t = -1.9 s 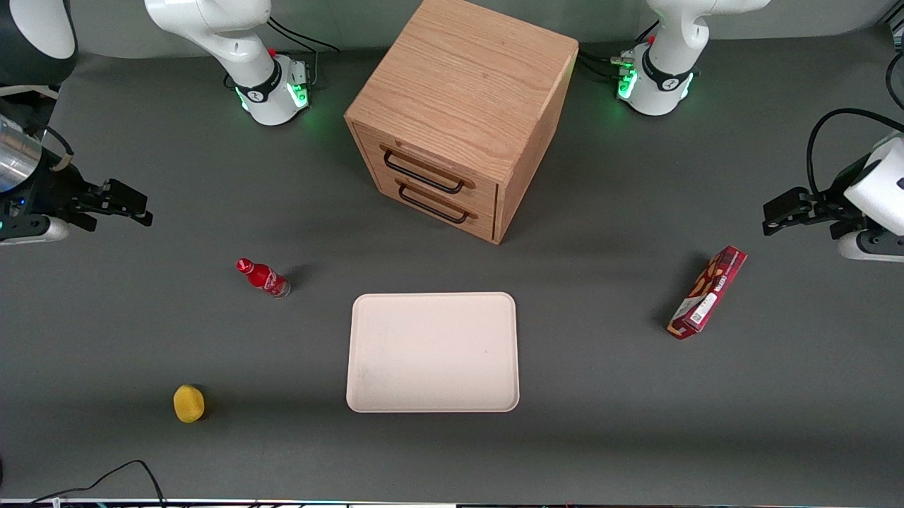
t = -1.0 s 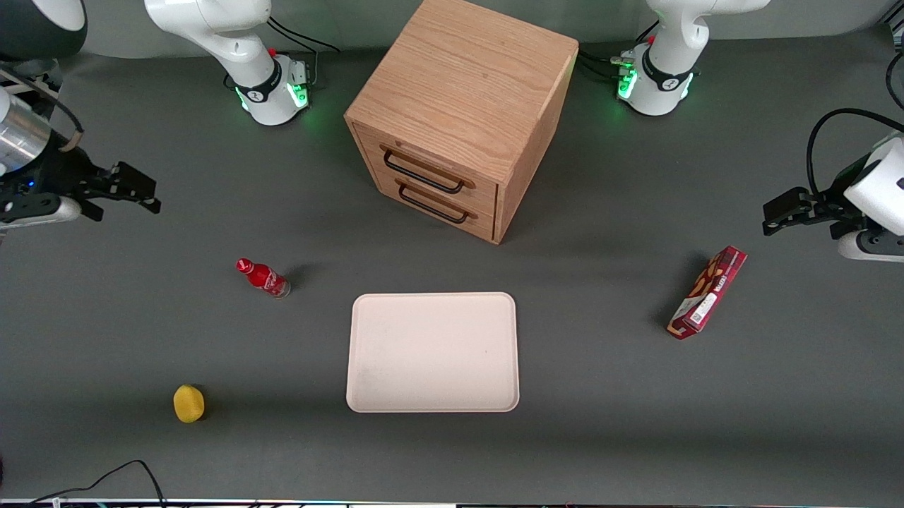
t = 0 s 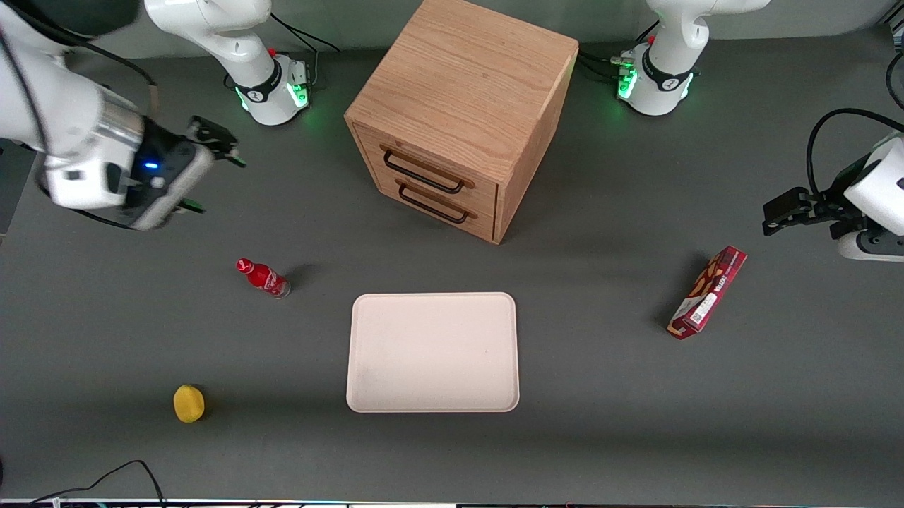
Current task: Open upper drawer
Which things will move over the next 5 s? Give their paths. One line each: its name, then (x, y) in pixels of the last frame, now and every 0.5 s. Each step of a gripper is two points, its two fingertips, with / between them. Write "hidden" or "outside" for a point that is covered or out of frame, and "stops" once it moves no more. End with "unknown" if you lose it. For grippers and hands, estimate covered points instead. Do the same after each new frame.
gripper: (203, 207)/(241, 165) (291, 221)/(315, 175) (348, 228)/(367, 181) (402, 226)/(418, 181) (408, 226)/(423, 182) (413, 228)/(427, 184) (419, 218)/(432, 175) (419, 218)/(431, 176) (420, 223)/(433, 181) (420, 224)/(433, 183) (410, 241)/(425, 200)

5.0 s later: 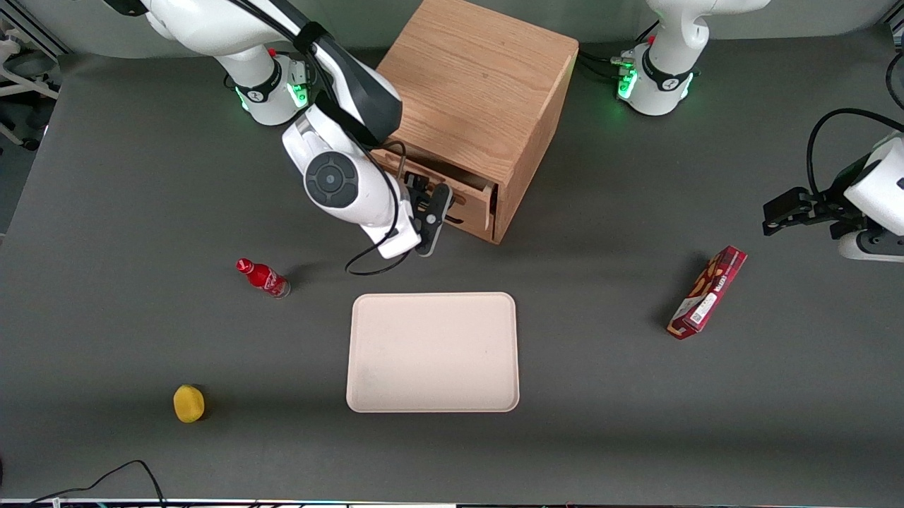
wooden upper drawer with black handle: (451, 128) (444, 141) (437, 152) (432, 162) (427, 170) (422, 178) (418, 186) (413, 195) (408, 203) (401, 214) (397, 221)
gripper: (411, 239)/(425, 199) (404, 251)/(419, 210) (394, 263)/(410, 222) (387, 273)/(403, 232) (383, 284)/(400, 242) (380, 298)/(396, 256) (370, 310)/(387, 267) (363, 319)/(380, 276) (358, 328)/(375, 285) (348, 340)/(367, 296) (341, 347)/(359, 303)

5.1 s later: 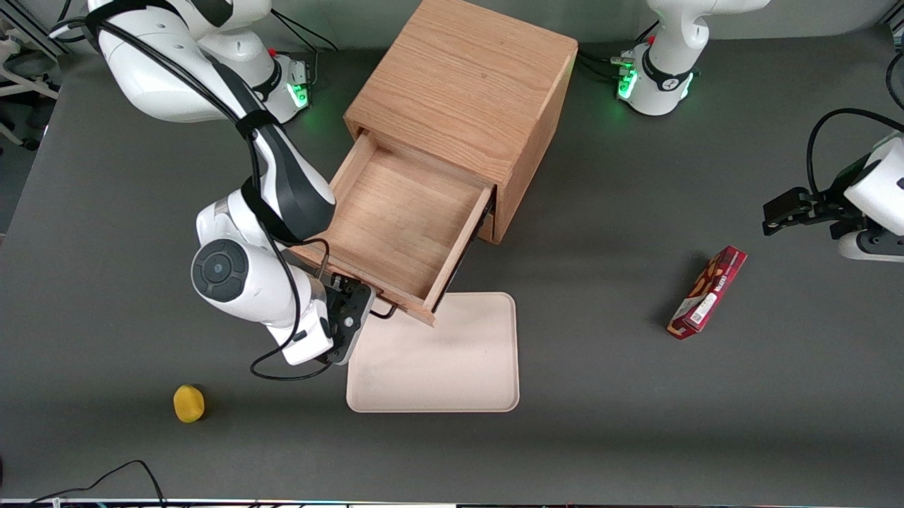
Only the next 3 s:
gripper: (339, 348)/(358, 305) (335, 347)/(354, 302) (328, 337)/(346, 291) (286, 301)/(312, 252) (140, 233)/(186, 185) (58, 160)/(116, 131) (86, 167)/(143, 156)

